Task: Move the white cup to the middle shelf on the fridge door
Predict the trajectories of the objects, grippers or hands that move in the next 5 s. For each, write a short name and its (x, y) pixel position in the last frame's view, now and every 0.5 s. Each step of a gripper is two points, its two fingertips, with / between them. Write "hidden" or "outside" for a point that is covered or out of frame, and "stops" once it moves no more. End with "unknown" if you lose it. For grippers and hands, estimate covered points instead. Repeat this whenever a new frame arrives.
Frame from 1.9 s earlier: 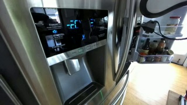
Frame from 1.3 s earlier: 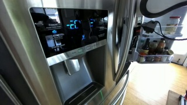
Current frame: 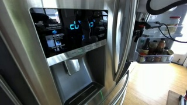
gripper: (135, 42)/(128, 44) (127, 35)/(119, 36) (119, 31)/(112, 30) (119, 31)/(112, 30) (117, 31)/(109, 30) (111, 31)/(103, 31) (111, 31)/(103, 31) (110, 32)/(102, 32) (107, 33)/(100, 33) (105, 34)/(99, 33) (104, 35)/(97, 34)

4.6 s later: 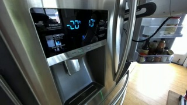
white patterned paper cup: hidden hidden hidden hidden hidden hidden hidden hidden hidden (140, 20) (150, 15)
gripper: (105, 34)/(98, 33) (104, 35)/(97, 34) (101, 37)/(97, 37) (101, 39)/(101, 39) (103, 37)/(103, 37) (111, 34)/(110, 34) (124, 30)/(124, 30) (128, 30)/(128, 30) (135, 24)/(135, 24) (146, 17)/(146, 17) (158, 11)/(158, 11)

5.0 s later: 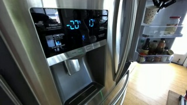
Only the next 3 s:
white patterned paper cup: (150, 15) (153, 16) (156, 18) (156, 21) (154, 27) (152, 29) (152, 29)
gripper: (158, 11)/(158, 11) (166, 11)/(166, 11) (164, 14)/(164, 14) (164, 18)/(163, 18) (164, 21)/(160, 21) (166, 23)/(156, 21) (165, 19)/(152, 19)

